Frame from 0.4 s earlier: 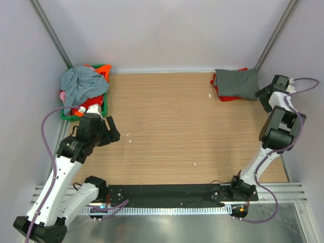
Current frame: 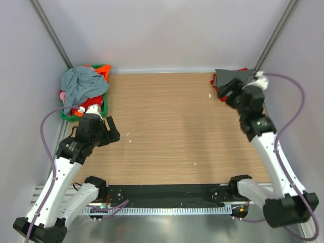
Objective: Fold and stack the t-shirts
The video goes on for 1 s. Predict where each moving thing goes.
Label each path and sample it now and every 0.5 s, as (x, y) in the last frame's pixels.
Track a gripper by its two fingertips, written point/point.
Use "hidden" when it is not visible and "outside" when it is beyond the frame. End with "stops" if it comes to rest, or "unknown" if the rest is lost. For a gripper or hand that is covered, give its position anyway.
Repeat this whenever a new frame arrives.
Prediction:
robot's left gripper: (104, 138)/(119, 134) (91, 131)/(109, 126) (88, 131)/(107, 125)
robot's right gripper: (221, 88)/(232, 96) (186, 148)/(197, 149) (184, 146)/(195, 148)

